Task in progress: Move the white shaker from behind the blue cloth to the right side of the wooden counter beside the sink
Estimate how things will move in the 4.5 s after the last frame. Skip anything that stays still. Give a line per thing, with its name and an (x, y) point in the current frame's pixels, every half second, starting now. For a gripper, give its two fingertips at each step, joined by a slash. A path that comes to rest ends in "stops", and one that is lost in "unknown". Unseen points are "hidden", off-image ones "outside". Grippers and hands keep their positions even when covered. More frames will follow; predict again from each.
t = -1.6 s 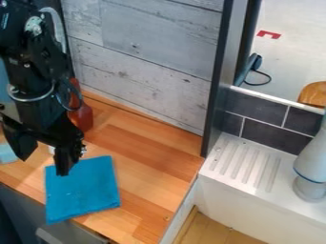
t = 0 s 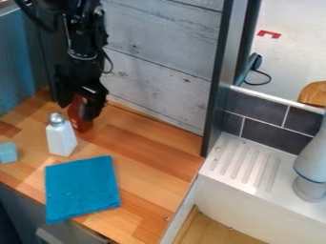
white shaker with silver cap: (61, 136) (61, 136) (59, 135) (57, 135) (55, 133) (61, 134) (96, 133) (130, 133) (150, 148) (164, 165)
black robot gripper: (63, 107)/(87, 121) (53, 107)/(78, 121) (39, 112)/(63, 124) (32, 115)/(54, 126) (26, 120)/(42, 127) (35, 122)/(47, 127) (69, 120)/(81, 126) (103, 117)/(115, 125) (126, 133)/(138, 144) (142, 150)/(154, 163)

